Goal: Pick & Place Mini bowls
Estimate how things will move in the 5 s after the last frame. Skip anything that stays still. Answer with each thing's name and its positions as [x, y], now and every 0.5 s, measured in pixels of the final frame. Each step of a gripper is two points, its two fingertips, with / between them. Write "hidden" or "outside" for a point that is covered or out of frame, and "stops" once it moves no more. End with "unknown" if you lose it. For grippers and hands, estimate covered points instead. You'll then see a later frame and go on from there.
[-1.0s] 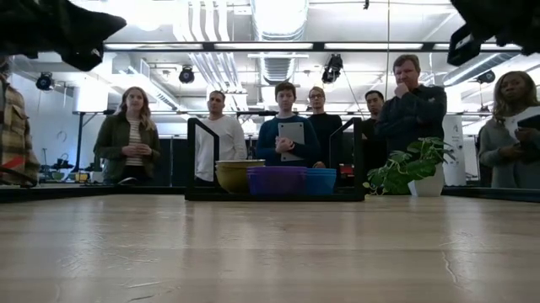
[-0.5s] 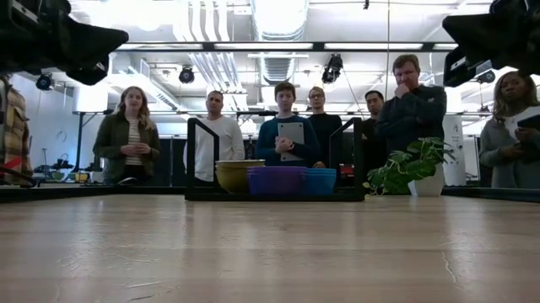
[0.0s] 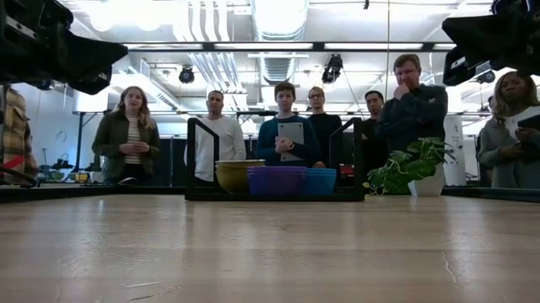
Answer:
left gripper: [127, 51]/[125, 47] [127, 60]/[125, 56] stops
right gripper: [442, 26]/[445, 22] [440, 48]/[443, 44] [439, 61]/[441, 57] stops

